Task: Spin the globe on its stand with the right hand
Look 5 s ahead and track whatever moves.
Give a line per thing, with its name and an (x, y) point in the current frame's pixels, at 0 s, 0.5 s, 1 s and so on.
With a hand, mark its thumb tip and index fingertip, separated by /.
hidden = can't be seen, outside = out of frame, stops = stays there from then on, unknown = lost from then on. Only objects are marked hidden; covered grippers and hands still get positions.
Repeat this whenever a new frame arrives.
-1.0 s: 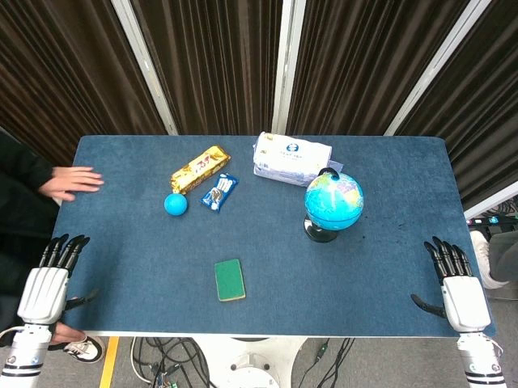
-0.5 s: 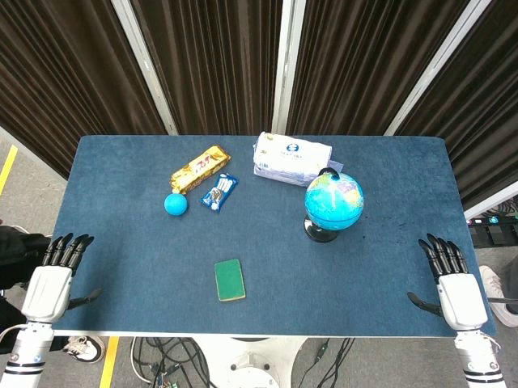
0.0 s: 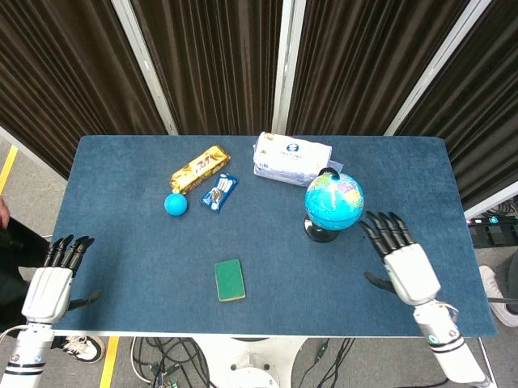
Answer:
right robot hand: (365, 273)/(359, 221) (339, 259)/(325, 209) (352, 252)/(342, 199) (380, 242)/(380, 188) (382, 241)/(384, 188) (355, 261)/(348, 211) (350, 262)/(339, 211) (364, 255)/(357, 202) (382, 247)/(382, 193) (363, 253)/(359, 201) (350, 258)/(340, 206)

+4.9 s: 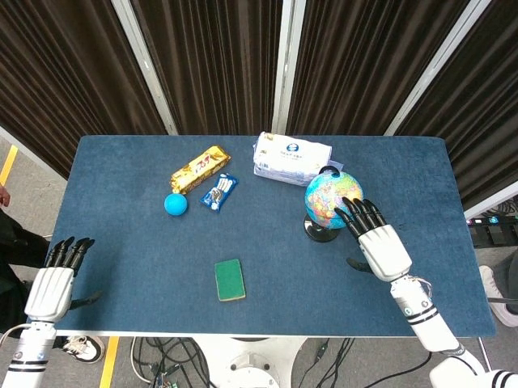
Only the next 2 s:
right robot hand: (346, 259)/(335, 209) (364, 253)/(359, 198) (393, 246)/(397, 192) (403, 259)/(410, 205) (422, 293)/(433, 242)

